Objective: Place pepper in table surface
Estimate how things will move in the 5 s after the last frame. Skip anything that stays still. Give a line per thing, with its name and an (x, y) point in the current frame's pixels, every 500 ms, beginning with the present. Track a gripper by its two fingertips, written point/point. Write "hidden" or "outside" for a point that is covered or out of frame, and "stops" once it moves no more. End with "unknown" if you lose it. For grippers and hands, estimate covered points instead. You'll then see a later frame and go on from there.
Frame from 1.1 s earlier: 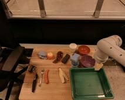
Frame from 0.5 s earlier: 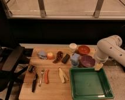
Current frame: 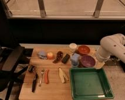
robot's right gripper: (97, 69)/(93, 57) (93, 68)/(83, 59) (87, 71)/(75, 64) (83, 69)/(70, 63) (70, 68)/(58, 65) (62, 70)/(50, 69) (61, 71)/(50, 69) (56, 70)/(45, 70) (54, 72)/(43, 72) (52, 76)/(40, 76) (52, 78)/(41, 78)

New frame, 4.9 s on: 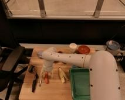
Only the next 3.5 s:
long red pepper: (47, 77) (47, 77) (48, 76) (49, 72) (50, 72) (51, 71) (51, 73) (49, 75)
robot's right gripper: (52, 77)/(41, 77) (52, 79)/(43, 79) (48, 79)/(46, 79) (50, 74)/(49, 74) (55, 69)/(54, 69) (52, 73)/(51, 72) (49, 76)/(48, 76) (51, 79)/(43, 77)

